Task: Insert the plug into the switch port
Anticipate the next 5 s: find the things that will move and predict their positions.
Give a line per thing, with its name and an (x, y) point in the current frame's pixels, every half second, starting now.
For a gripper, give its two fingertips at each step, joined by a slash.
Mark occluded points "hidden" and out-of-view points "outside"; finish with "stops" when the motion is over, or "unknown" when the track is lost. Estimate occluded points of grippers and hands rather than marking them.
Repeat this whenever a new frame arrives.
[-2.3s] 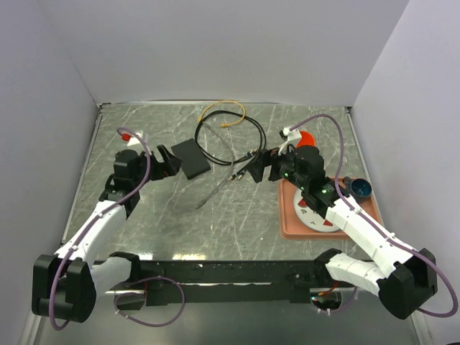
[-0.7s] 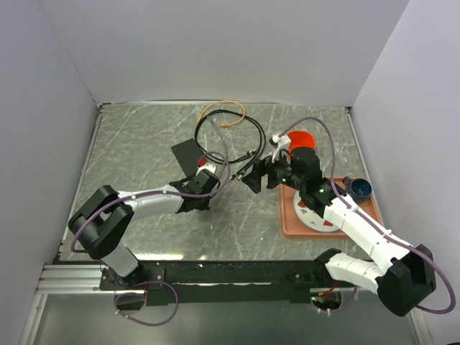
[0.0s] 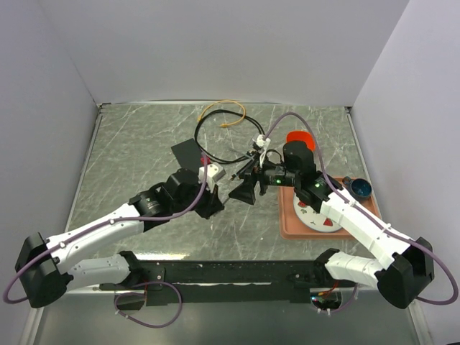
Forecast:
grey network cable: (240, 172) (250, 184) (259, 197) (267, 209) (271, 214) (271, 214) (272, 214) (272, 214) (273, 214) (273, 216) (276, 219)
robot's left gripper: (222, 205)/(223, 206) (224, 208)/(224, 208) (220, 210)/(220, 210) (198, 178)/(220, 191) (200, 182)/(217, 202) (218, 191)/(228, 214) (224, 201)/(229, 214) (229, 208)/(230, 208) (231, 212)/(232, 213) (232, 213)/(232, 213) (203, 174)/(224, 187)
robot's right gripper: (229, 195)/(238, 178) (222, 210)/(228, 193) (225, 211)/(225, 211) (231, 210)/(231, 210) (239, 210)/(239, 210) (241, 211)/(241, 211) (242, 208)/(242, 208) (241, 210)/(243, 201) (237, 214)/(240, 199) (237, 212)/(237, 210) (239, 198)/(239, 197)

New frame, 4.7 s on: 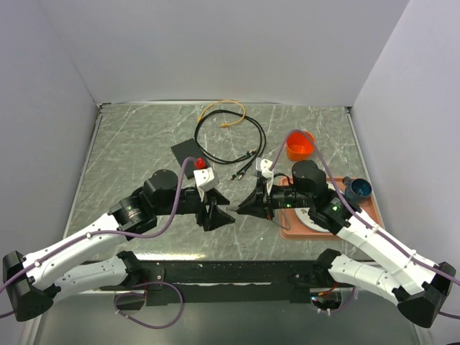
grey network cable: (274, 218) (277, 220) (279, 221) (279, 222) (279, 223) (277, 226) (273, 230) (269, 234) (266, 234) (264, 233) (262, 231)
black network switch: (190, 159) (190, 159) (190, 159) (192, 160) (195, 178) (198, 206) (197, 219) stops
robot's left gripper: (229, 202)/(234, 218) (177, 157)/(201, 157) (188, 135)/(209, 132) (189, 139)/(202, 138) (199, 156)/(209, 156) (205, 182)/(213, 183) (202, 189)/(221, 193) (172, 183)/(192, 179) (177, 211)/(194, 207) (187, 205)/(203, 200) (193, 200)/(207, 196)
robot's right gripper: (237, 210)/(237, 209) (243, 194)/(243, 194) (248, 196)/(249, 195) (251, 197)/(252, 197) (250, 198)/(250, 198) (245, 203)/(245, 203) (240, 213)/(240, 213) (234, 221)/(235, 221) (229, 230)/(230, 229) (223, 233)/(223, 232) (217, 235)/(218, 235)

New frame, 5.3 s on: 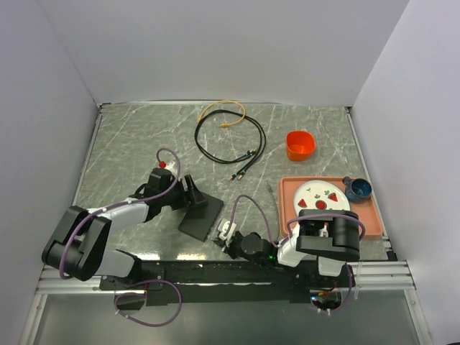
black network switch: (201, 216) (201, 216) (201, 216) (201, 217) (201, 218) (200, 218) (200, 217) (202, 215) (203, 214) (205, 213) (208, 208)
robot's right gripper: (215, 240)/(215, 239) (216, 237)/(217, 237) (215, 239)/(215, 238) (214, 238)/(214, 238) (211, 240)/(211, 240) (209, 239)/(210, 238) (210, 237)/(210, 236) (213, 235)/(214, 235) (215, 234)/(216, 234) (216, 233)/(216, 233) (218, 227)/(218, 227)

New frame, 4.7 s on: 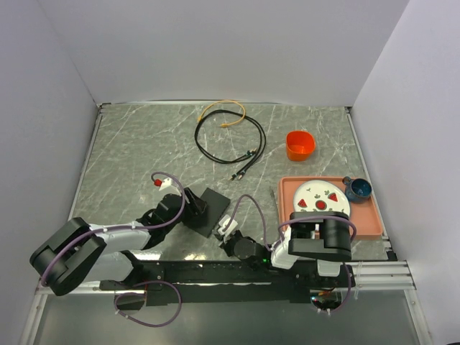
grey network cable: (263, 233) (264, 229) (264, 225) (265, 223) (266, 222) (265, 221) (264, 219) (265, 216) (266, 210) (266, 214) (265, 223)
black network switch: (206, 212) (209, 206) (212, 203) (214, 201) (216, 201) (218, 202) (218, 210) (212, 210) (202, 205) stops
robot's left gripper: (195, 208)/(207, 203) (196, 204)/(208, 200) (198, 200)/(211, 198) (200, 200)/(213, 197) (203, 198)/(216, 197) (206, 196)/(219, 196) (241, 212)/(242, 212) (231, 207)/(236, 207) (194, 202)/(208, 199) (182, 195)/(196, 192) (176, 193)/(187, 190)
robot's right gripper: (216, 232)/(217, 232) (220, 224)/(220, 224) (221, 221)/(222, 220) (222, 221)/(222, 221) (222, 221)/(223, 220) (222, 221)/(223, 220) (215, 232)/(216, 230) (208, 227)/(208, 226) (220, 203)/(221, 202) (223, 208)/(223, 207) (216, 224)/(217, 223)

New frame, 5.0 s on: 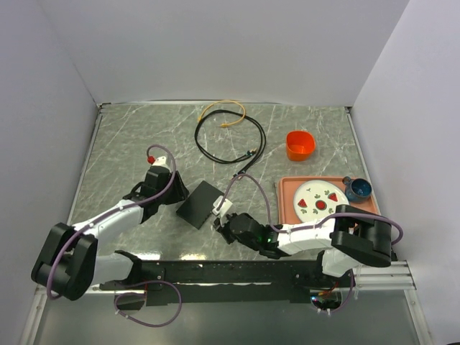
black network switch: (201, 205) (201, 205) (201, 205) (201, 205) (202, 204) (202, 204) (204, 205) (205, 205) (209, 202) (215, 191) (214, 189)
robot's left gripper: (177, 194)/(187, 191) (183, 200)/(193, 197) (186, 200)/(196, 197) (187, 199)/(196, 197) (188, 197)/(196, 194) (189, 196)/(197, 194) (191, 197)/(199, 194) (192, 197)/(199, 195) (195, 195)/(200, 194) (214, 210)/(217, 209) (196, 198)/(208, 194)
robot's right gripper: (215, 226)/(216, 225) (213, 233)/(214, 232) (210, 229)/(211, 228) (210, 227)/(211, 226) (208, 227)/(209, 226) (207, 227)/(208, 226) (207, 227)/(208, 226) (208, 226)/(209, 225) (208, 226)/(209, 225) (214, 215)/(215, 214) (217, 209)/(218, 208)

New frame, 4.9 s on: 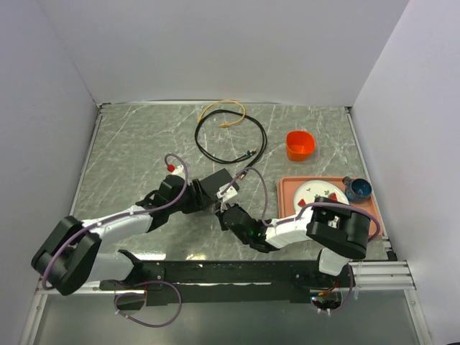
black network switch: (214, 189) (214, 189) (215, 190) (219, 195) (219, 195) stops
robot's left gripper: (201, 203)/(212, 200) (191, 177)/(203, 175) (203, 178)/(212, 177) (208, 186)/(215, 186) (208, 186)/(216, 186) (209, 186)/(216, 186) (210, 186)/(217, 186) (211, 186)/(218, 186) (212, 186)/(218, 185) (212, 186)/(218, 184) (209, 189)/(215, 187)
robot's right gripper: (217, 211)/(218, 210) (216, 209)/(217, 208) (220, 211)/(221, 211) (227, 216)/(228, 215) (225, 225)/(226, 224) (223, 221)/(224, 220) (223, 220)/(224, 219) (222, 219)/(223, 218) (222, 219)/(223, 218) stops

